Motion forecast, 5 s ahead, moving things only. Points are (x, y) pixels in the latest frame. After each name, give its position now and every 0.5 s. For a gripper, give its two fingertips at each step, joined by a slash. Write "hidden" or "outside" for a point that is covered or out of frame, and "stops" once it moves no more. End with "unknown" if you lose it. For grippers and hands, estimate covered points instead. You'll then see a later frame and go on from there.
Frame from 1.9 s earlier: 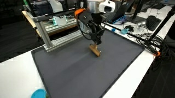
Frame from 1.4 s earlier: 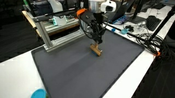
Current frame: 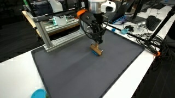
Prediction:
wooden roller: (97, 49) (97, 48) (98, 48) (100, 46) (100, 44) (100, 44) (100, 45) (99, 47) (98, 47) stops
gripper: (98, 39)/(95, 36) (99, 39)/(95, 36) (100, 38)/(96, 35) (101, 38)/(98, 35) (103, 33)/(99, 31) (106, 24)/(101, 22) (105, 30)/(101, 28) (105, 34)/(101, 32) (105, 36)/(101, 33) stops

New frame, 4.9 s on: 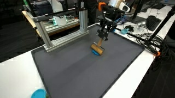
wooden roller: (98, 48) (98, 48) (97, 48) (97, 49) (97, 49) (96, 49) (95, 49) (87, 52) (83, 48) (92, 29) (95, 13)
gripper: (105, 36)/(101, 34) (106, 36)/(102, 34) (106, 37)/(102, 34) (106, 37)/(102, 34) (106, 37)/(102, 35) (105, 38)/(102, 35) (105, 38)/(101, 36) (96, 44)/(93, 40) (90, 42)/(89, 38) (95, 14)/(96, 10) outside

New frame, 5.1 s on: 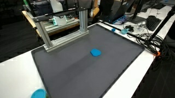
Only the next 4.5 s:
wooden roller: (95, 10) (88, 10) (87, 18) (85, 23) (84, 22) (82, 21) (79, 20) (77, 18) (76, 19) (76, 21)
gripper: outside outside (85, 3)/(90, 2) (83, 10)/(88, 9) (79, 5)/(83, 3) (78, 5)/(83, 4) (74, 5)/(79, 4) (72, 3)/(76, 2) (70, 2)/(75, 1) (68, 1)/outside

